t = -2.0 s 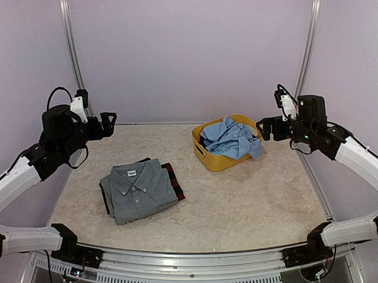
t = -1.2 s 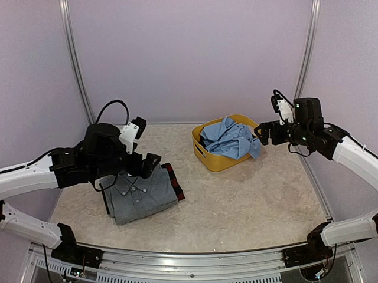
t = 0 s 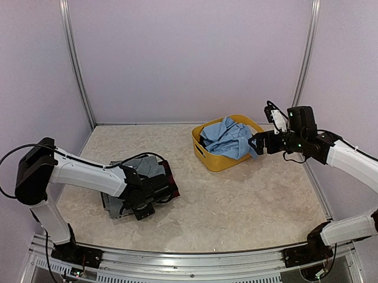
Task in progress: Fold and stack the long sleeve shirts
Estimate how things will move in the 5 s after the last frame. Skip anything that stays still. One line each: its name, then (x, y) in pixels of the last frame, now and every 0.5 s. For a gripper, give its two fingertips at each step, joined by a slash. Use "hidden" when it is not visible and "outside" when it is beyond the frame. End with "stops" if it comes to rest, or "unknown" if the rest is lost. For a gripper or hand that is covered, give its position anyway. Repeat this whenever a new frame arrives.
folded grey shirt: (136, 187) (129, 177) (122, 159) (118, 148) (113, 146) (112, 147) (109, 145) (104, 140) stops
folded red and black plaid shirt: (141, 185) (136, 176) (129, 161) (124, 152) (120, 150) (118, 150) (114, 148) (109, 143) stops
yellow plastic basket: (227, 143) (227, 143) (227, 143) (227, 143) (227, 143) (227, 143) (227, 143) (227, 143) (227, 143) (227, 142) (260, 151)
light blue long sleeve shirt: (230, 139) (230, 139) (230, 139) (230, 139) (230, 139) (230, 139) (230, 139) (230, 139) (230, 139) (230, 138) (261, 150)
black garment: (226, 143) (226, 143) (226, 143) (226, 143) (226, 143) (226, 143) (226, 143) (226, 143) (226, 143) (226, 142) (259, 150)
robot's left gripper: (132, 186)/(143, 209) (122, 176)/(133, 198) (104, 163)/(116, 181) (86, 152)/(100, 166) (122, 144)/(140, 157) (153, 150)/(170, 157) (139, 149)/(156, 152) (135, 138)/(152, 138) (154, 131)/(173, 133) (163, 141)/(183, 147) (173, 151)/(192, 161)
robot's right gripper: (249, 141)/(269, 137) (244, 144)/(263, 140) (242, 144)/(260, 140) (241, 148)/(259, 143) (241, 143)/(260, 140) (243, 137)/(263, 136) (243, 140)/(263, 139) (251, 137)/(271, 137) (255, 131)/(267, 131) (258, 131)/(259, 131) (294, 152)/(294, 152)

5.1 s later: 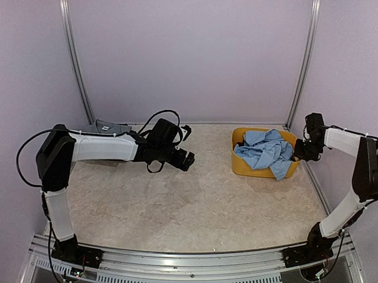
yellow plastic basket: (265, 153) (271, 159) stops
light blue long sleeve shirt: (265, 152) (269, 157) (269, 157) (269, 157) (267, 143) (221, 120) (179, 174) (170, 196) (170, 203) stops
robot's left gripper: (174, 151)/(193, 162) (182, 156)/(201, 168) (178, 151)/(199, 162) (175, 154)/(195, 165) (169, 149)/(190, 159) (137, 135)/(160, 135) (103, 137)/(125, 129) (100, 135)/(121, 127) (110, 137)/(131, 131) (111, 138)/(133, 132) (112, 138)/(134, 133)
robot's right gripper: (298, 156)/(299, 156) (301, 163)/(307, 166) (286, 145)/(300, 150) (268, 152)/(285, 153) (270, 130)/(270, 130) (211, 67)/(211, 67) (167, 98)/(171, 96) (215, 138)/(231, 135) (228, 150)/(240, 146) (234, 156)/(239, 154) (236, 157)/(237, 156)

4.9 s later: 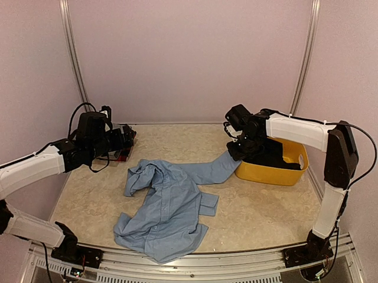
yellow plastic basket: (271, 159) (271, 158) (272, 158) (272, 158) (272, 158) (272, 158) (291, 163) (295, 157) (297, 149) stops
black garment: (268, 154) (268, 154) (268, 154) (268, 154) (268, 154) (268, 154) (291, 160) (296, 155) (298, 148) stops
robot's left gripper: (112, 138)/(134, 133) (112, 138)/(134, 133) (131, 143)/(153, 143) (131, 146)/(154, 146) (123, 140)/(146, 138) (122, 140)/(144, 138) (122, 142)/(144, 140) (123, 143)/(145, 141) (124, 143)/(146, 141) (125, 145)/(147, 144) (127, 151)/(149, 152)
robot's right gripper: (236, 157)/(238, 156) (237, 156)/(239, 156) (237, 150)/(237, 150) (206, 146)/(208, 145) (232, 158)/(251, 149) (250, 171)/(265, 163) (264, 159)/(266, 158) (265, 145)/(266, 145) (271, 134)/(271, 134) (267, 127)/(274, 127) (262, 116)/(279, 115)

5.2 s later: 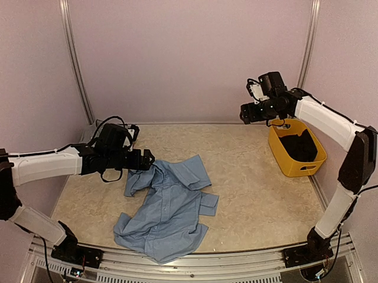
light blue long sleeve shirt: (166, 206) (168, 204) (169, 202) (171, 201) (170, 201) (169, 195) (173, 191) (189, 185) (207, 180) stops
robot's left gripper: (133, 158)/(154, 159) (139, 167)/(157, 170) (138, 170)/(154, 172) (133, 176)/(149, 178) (149, 176)/(149, 176) (156, 129)/(156, 129) (152, 125)/(152, 125) (144, 130)/(144, 130) (144, 142)/(144, 142) (158, 141)/(158, 141) (159, 140)/(159, 140)
robot's right gripper: (240, 117)/(258, 114) (184, 179)/(198, 170) (190, 175)/(191, 174) (243, 133)/(252, 130) (202, 172)/(218, 164) (175, 208)/(188, 196) (185, 232)/(191, 225) (229, 190)/(230, 190) (233, 170)/(247, 165) (202, 219)/(215, 206) (202, 239)/(213, 226)

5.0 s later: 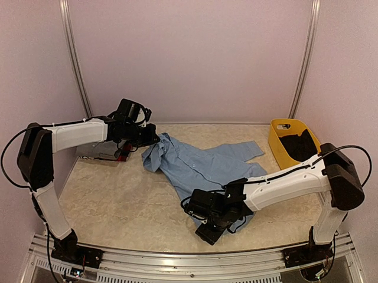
light blue long sleeve shirt: (209, 179) (207, 177) (194, 173) (183, 170) (193, 175) (194, 174) (195, 173) (196, 168) (197, 163) (188, 136) (191, 136)
robot's left gripper: (159, 140)/(159, 140) (156, 142)/(156, 142) (135, 144)/(135, 144) (140, 128)/(143, 127) (144, 151)/(161, 151) (183, 174)/(195, 180) (188, 177)/(201, 185) (192, 180)/(193, 180) (175, 156)/(175, 156) (134, 96)/(134, 96) (87, 69)/(87, 69)
robot's right gripper: (202, 239)/(213, 226) (212, 233)/(212, 233) (233, 190)/(233, 190) (267, 147)/(267, 147) (259, 148)/(260, 148) (258, 139)/(259, 139) (259, 137)/(259, 137) (259, 137)/(259, 137) (261, 134)/(261, 134) (270, 98)/(271, 98) (303, 77)/(303, 77)

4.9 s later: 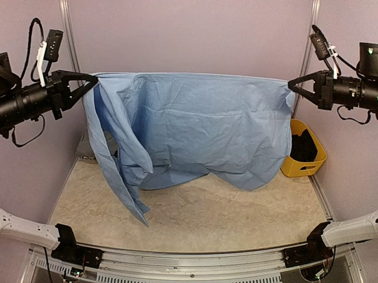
light blue long sleeve shirt: (189, 131) (196, 150) (188, 138) (178, 135) (140, 173) (146, 183) (176, 173) (180, 179) (177, 177) stops
robot's left gripper: (96, 78)/(96, 78) (89, 76)/(89, 76) (85, 63)/(85, 63) (45, 61)/(45, 61) (5, 18)/(5, 18) (154, 79)/(154, 79) (159, 76)/(159, 76) (163, 94)/(163, 94) (163, 90)/(163, 90) (162, 91)/(162, 91) (158, 91)/(158, 91)
robot's right gripper: (290, 84)/(290, 84) (307, 89)/(307, 88) (302, 86)/(302, 86) (314, 75)/(314, 75) (319, 67)/(319, 67) (252, 136)/(258, 133) (222, 166)/(228, 159) (219, 178)/(226, 166) (211, 199)/(220, 187) (210, 203)/(218, 195) (211, 196)/(213, 194)

